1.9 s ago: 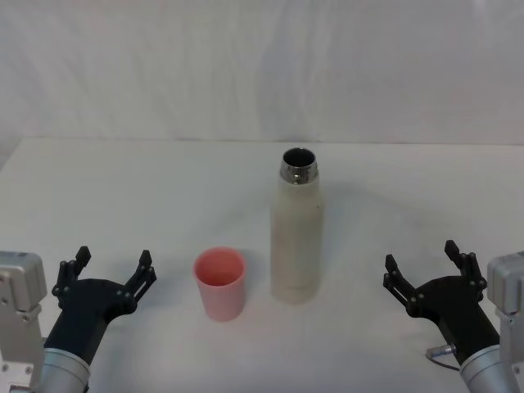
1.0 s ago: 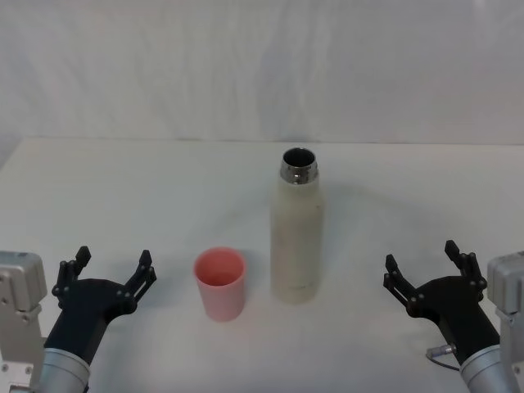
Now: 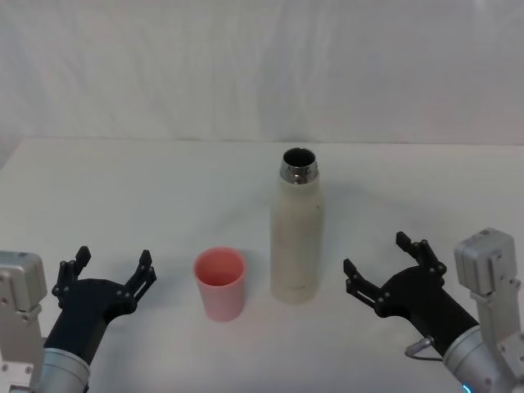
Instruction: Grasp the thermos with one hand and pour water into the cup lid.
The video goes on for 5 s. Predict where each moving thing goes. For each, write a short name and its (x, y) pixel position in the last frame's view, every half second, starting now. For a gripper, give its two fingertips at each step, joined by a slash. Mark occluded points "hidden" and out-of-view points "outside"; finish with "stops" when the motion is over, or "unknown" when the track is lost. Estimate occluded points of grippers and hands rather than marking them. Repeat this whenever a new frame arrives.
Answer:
robot's right gripper: (348, 263)/(398, 240) (318, 259)/(365, 234) (303, 246)/(348, 225) (290, 244)/(334, 223) (285, 243)/(329, 221) (278, 240)/(321, 218) (269, 233)/(312, 211) (267, 226)/(310, 205) stops

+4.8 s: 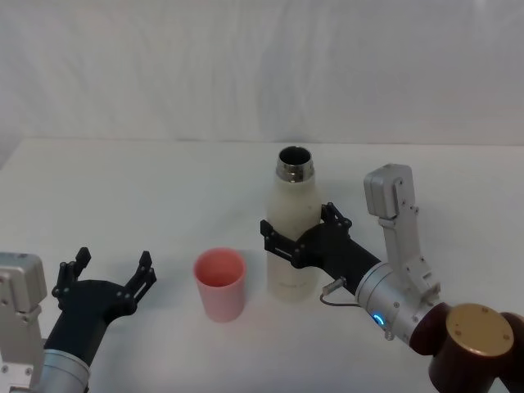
cream thermos with steel neck: (293, 228) (305, 225) (316, 222) (326, 227) (330, 235) (321, 234) (312, 232) (308, 231) (308, 229) (307, 227) (307, 225)
robot's right gripper: (264, 224)/(306, 205) (265, 224)/(307, 205) (280, 220)/(324, 196) (305, 230)/(347, 195) (303, 247)/(338, 204) (291, 251)/(320, 206) (282, 251)/(305, 205) (283, 251)/(302, 205) (285, 249)/(301, 203) (284, 247)/(297, 201) (285, 247)/(296, 201)

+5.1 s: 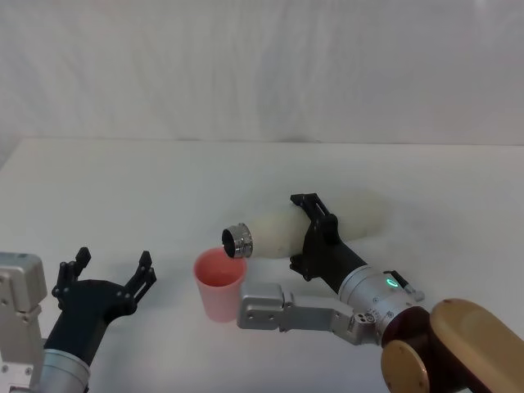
cream thermos with steel neck: (307, 224) (305, 223) (305, 221) (306, 217) (305, 215) (304, 216) (303, 217) (304, 216) stops
robot's right gripper: (285, 246)/(296, 200) (284, 244)/(293, 199) (284, 243)/(292, 197) (285, 241)/(292, 196) (285, 240)/(291, 195) (284, 241)/(289, 196) (284, 240)/(288, 195) stops

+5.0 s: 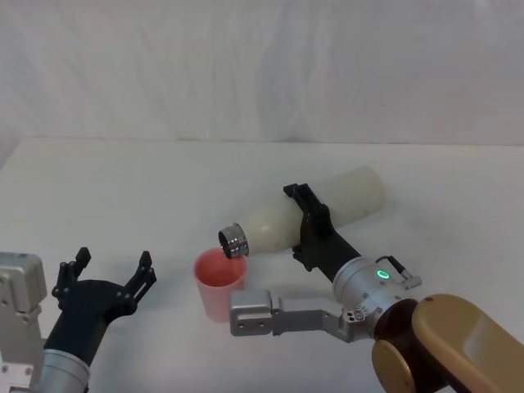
cream thermos with steel neck: (305, 213) (305, 213) (305, 212) (306, 209) (316, 209) (328, 210) (345, 216) (360, 225) (342, 225) (322, 226) (306, 228)
robot's right gripper: (286, 236)/(289, 191) (287, 236)/(289, 192) (286, 236)/(288, 192) (287, 236)/(289, 191) (287, 235)/(290, 190) (294, 232)/(309, 185) (316, 228)/(352, 184) (327, 226)/(372, 190) (313, 223)/(358, 198) (285, 225)/(328, 205) (277, 223)/(320, 204)

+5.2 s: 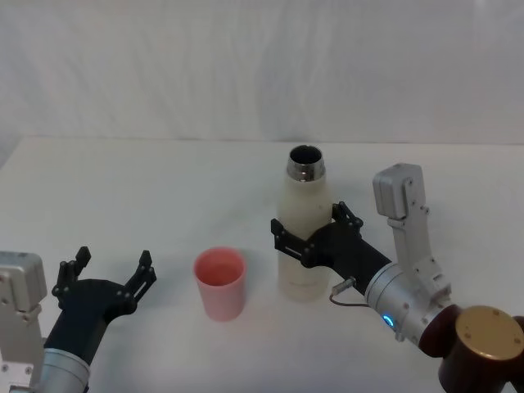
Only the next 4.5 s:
robot's right gripper: (276, 223)/(318, 204) (275, 224)/(318, 205) (276, 226)/(319, 207) (276, 226)/(320, 206) (276, 227)/(321, 207) (285, 227)/(330, 207) (296, 232)/(342, 211) (332, 250)/(381, 230) (329, 282)/(377, 261) (318, 291)/(365, 269)

